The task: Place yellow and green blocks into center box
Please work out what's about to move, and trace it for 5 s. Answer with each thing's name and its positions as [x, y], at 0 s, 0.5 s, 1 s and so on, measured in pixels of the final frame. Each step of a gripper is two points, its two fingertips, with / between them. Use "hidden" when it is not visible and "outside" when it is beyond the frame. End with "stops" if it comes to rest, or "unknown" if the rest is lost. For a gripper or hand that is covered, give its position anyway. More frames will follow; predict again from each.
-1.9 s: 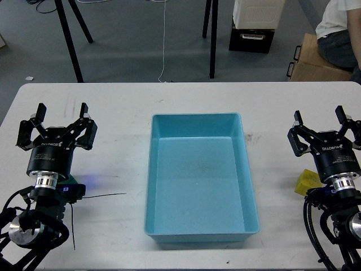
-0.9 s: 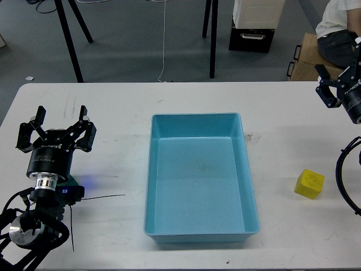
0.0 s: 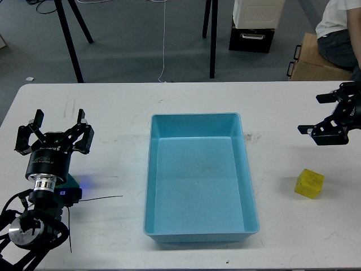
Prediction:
yellow block: [309, 184] [309, 184] [309, 184] [309, 184] [306, 154] [239, 109] [197, 154] [196, 169] [203, 180] stops
robot's left gripper: [45, 111]/[83, 111] [47, 112]/[85, 112] [48, 113]/[86, 113] [48, 114]/[85, 114] [47, 114]/[85, 114] [47, 113]/[85, 112] [47, 112]/[84, 111] [47, 112]/[84, 111] [27, 90]/[68, 94] outside [3, 33]/outside
robot's right gripper: [297, 115]/[316, 88] [319, 175]/[333, 148] [312, 190]/[322, 163] [308, 192]/[315, 174] [303, 163]/[304, 162] [229, 100]/[230, 99] [187, 155]/[187, 153] [193, 185]/[192, 155] [191, 158]/[197, 128] [125, 53]/[148, 39] outside

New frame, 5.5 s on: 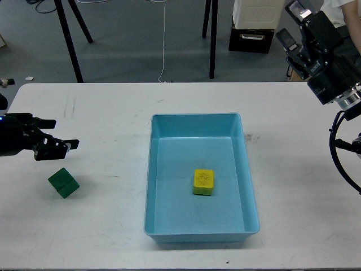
green block: [64, 183] [64, 183] [64, 183] [64, 183] [68, 175] [111, 116] [175, 130] [202, 161] [206, 171] [208, 174] [208, 174]
robot's left gripper: [74, 139]/[52, 121] [80, 175]/[64, 150] [73, 185]/[57, 161] [70, 182]/[63, 171] [71, 157]/[67, 151] [121, 100]/[118, 93] [200, 140]/[198, 132] [201, 163]/[200, 155] [216, 174]/[215, 162] [213, 182]/[209, 156] [216, 182]/[210, 149]
robot's right gripper: [297, 7]/[285, 33] [332, 60]/[318, 82] [333, 63]/[318, 85] [334, 63]/[319, 85] [355, 65]/[339, 87] outside outside outside outside outside outside

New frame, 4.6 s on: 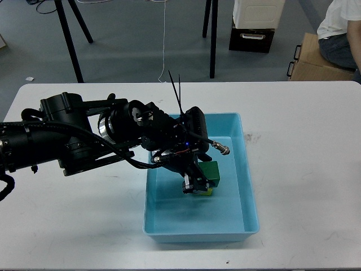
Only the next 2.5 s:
robot's left gripper: [213, 183]/[209, 154] [227, 174]/[219, 140] [213, 46]/[191, 39] [151, 43]/[146, 58] [70, 65]/[103, 86] [60, 98]/[98, 103]
robot's right gripper: outside outside [358, 47]/[329, 72] [351, 31]/[307, 53] [350, 67]/[306, 77] [350, 110]/[311, 112]

